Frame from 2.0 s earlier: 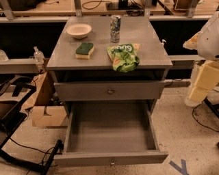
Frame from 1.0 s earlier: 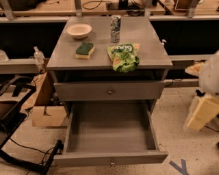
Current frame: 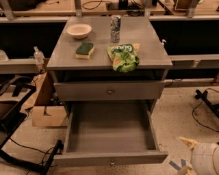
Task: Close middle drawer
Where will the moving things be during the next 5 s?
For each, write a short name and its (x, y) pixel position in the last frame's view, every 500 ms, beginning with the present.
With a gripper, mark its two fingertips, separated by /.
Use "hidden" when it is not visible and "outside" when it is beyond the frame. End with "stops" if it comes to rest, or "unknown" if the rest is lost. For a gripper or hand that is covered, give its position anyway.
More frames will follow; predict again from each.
robot gripper: (179, 138)/(177, 174) (171, 161)/(170, 173) (166, 169)/(166, 173) (161, 168)/(162, 172) (155, 162)/(155, 165) (152, 156)/(153, 160) (149, 157)/(150, 160) stops

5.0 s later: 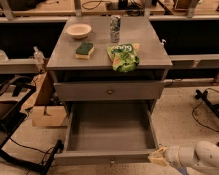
grey wooden drawer with knob: (111, 132) (111, 129) (111, 129) (111, 129) (111, 129) (111, 129) (111, 129) (111, 127) (111, 126) (111, 124) (111, 121)
robot gripper: (147, 157)/(149, 160) (152, 151)/(149, 170) (153, 150)/(150, 173) (152, 152)/(148, 168) (149, 157)/(149, 161) (147, 162)/(147, 166) (145, 165)/(146, 169) (142, 161)/(142, 164) (138, 156)/(138, 159) (135, 151)/(135, 155) (133, 146)/(133, 150)

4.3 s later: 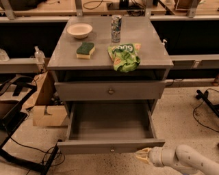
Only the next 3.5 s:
grey wooden drawer with knob: (111, 125) (111, 122) (110, 119) (110, 116) (110, 114) (110, 111) (110, 108) (110, 106)
robot gripper: (136, 152)/(136, 156) (134, 148)/(134, 151) (132, 143)/(132, 147) (130, 139)/(130, 142) (128, 134)/(128, 137) (127, 130)/(127, 133) (127, 126)/(127, 130) (127, 123)/(128, 126)

